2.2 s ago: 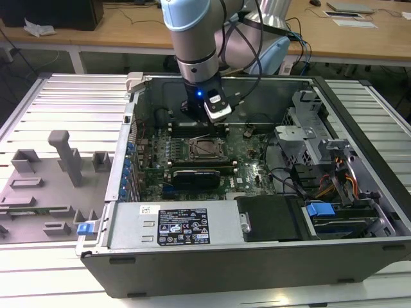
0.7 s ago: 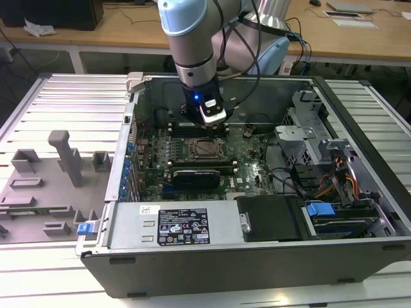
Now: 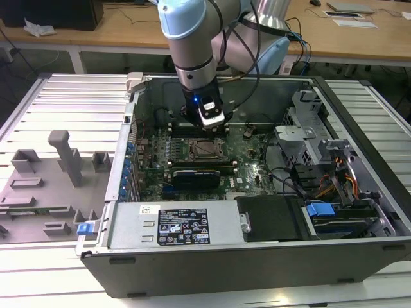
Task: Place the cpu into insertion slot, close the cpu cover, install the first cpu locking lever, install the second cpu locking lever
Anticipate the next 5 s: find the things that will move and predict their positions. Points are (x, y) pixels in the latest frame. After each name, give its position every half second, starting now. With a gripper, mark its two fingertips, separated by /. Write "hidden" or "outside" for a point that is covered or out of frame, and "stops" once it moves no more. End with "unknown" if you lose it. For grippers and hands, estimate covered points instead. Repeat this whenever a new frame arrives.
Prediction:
gripper: (212, 136)/(212, 136) (212, 136)/(212, 136) (212, 135)/(212, 135) (213, 132)/(212, 132) (213, 131)/(212, 131) (211, 132)/(211, 132) (209, 132)/(208, 132) (208, 136)/(208, 136) (207, 140)/(207, 140) (206, 144)/(205, 144) (206, 146)/(206, 146)

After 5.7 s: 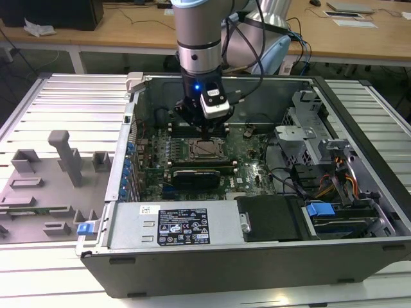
gripper: (206, 139)/(206, 139) (207, 137)/(206, 137) (207, 137)/(206, 137) (207, 137)/(206, 137) (207, 137)/(206, 137) (207, 133)/(207, 133) (208, 140)/(208, 140) (208, 146)/(208, 146) (207, 149)/(207, 149) (203, 151)/(203, 151) (199, 154)/(199, 154)

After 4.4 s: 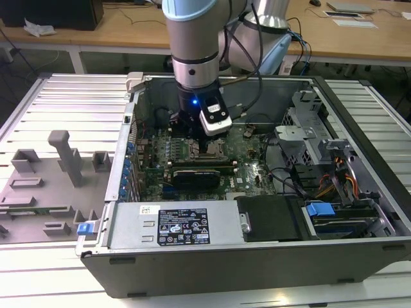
gripper: (204, 151)/(204, 151) (200, 154)/(200, 154) (197, 156)/(197, 156) (196, 158)/(196, 158) (194, 157)/(194, 157) (191, 157)/(190, 157) (190, 158)/(189, 158) (188, 158)/(188, 158) (188, 158)/(188, 158) (187, 156)/(187, 156) (187, 151)/(187, 151)

